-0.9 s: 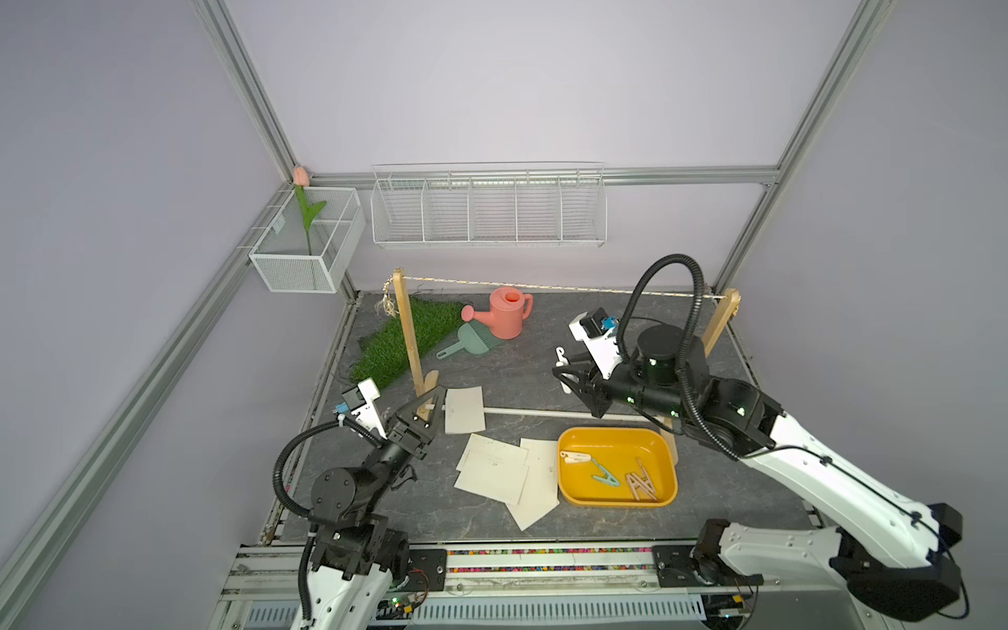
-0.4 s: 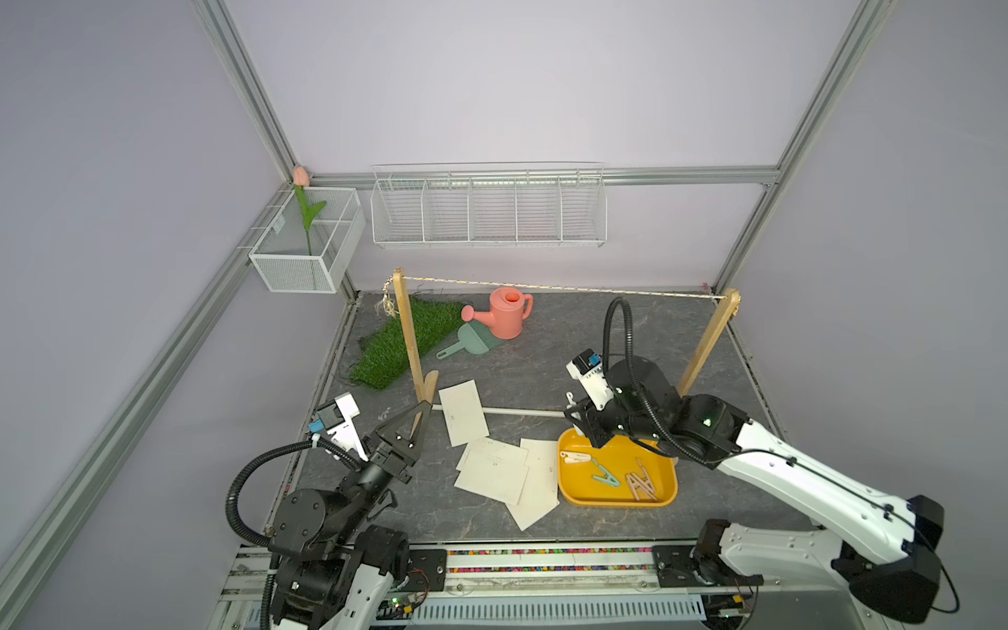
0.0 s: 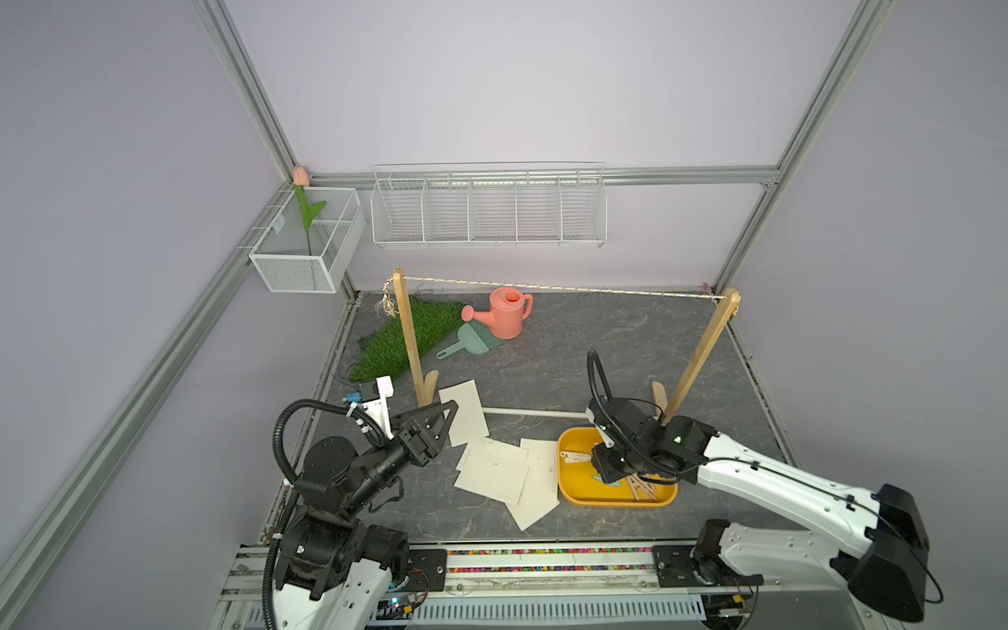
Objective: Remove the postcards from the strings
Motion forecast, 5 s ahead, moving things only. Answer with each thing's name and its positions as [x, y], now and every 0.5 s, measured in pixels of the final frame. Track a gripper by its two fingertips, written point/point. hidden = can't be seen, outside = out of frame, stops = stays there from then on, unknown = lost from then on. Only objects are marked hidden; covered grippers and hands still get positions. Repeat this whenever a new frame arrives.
cream postcard: [463, 413] [463, 413] [463, 413] [463, 413] [463, 413] [462, 414] [460, 411] [464, 451] [472, 483] [472, 490] [470, 492]
robot's left gripper: [441, 404]/[455, 404] [447, 410]/[465, 409] [409, 412]/[434, 407] [406, 415]/[432, 407] [410, 412]/[436, 403] [412, 411]/[437, 403] [413, 411]/[438, 404] [408, 410]/[434, 404] [410, 411]/[435, 406] [409, 411]/[435, 406] [340, 415]/[389, 400]
robot's right gripper: [594, 462]/[602, 459] [595, 460]/[627, 450] [488, 399]/[509, 381] [463, 380]/[480, 373] [462, 387]/[479, 381] [462, 402]/[473, 399] [460, 398]/[462, 398] [462, 422]/[463, 421] [467, 466]/[468, 465] [470, 463]/[483, 452] [535, 429]/[555, 410]

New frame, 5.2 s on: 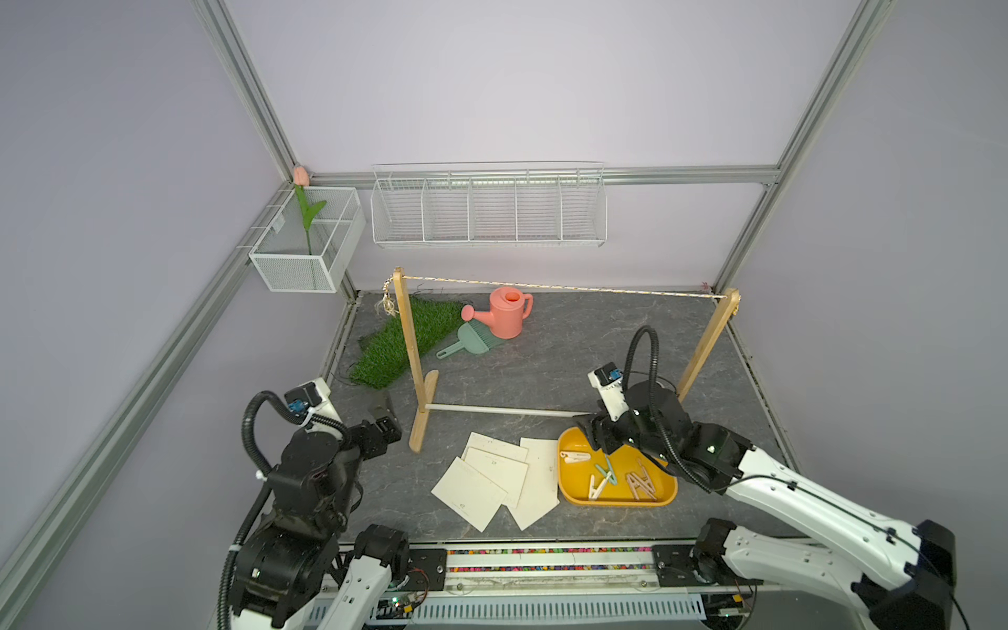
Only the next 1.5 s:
wooden rack with string: [559, 364] [562, 365] [586, 370] [618, 378]
robot's right gripper: [573, 419]/[597, 404] [572, 405]/[595, 398] [628, 377]/[652, 379] [651, 379]/[676, 383]

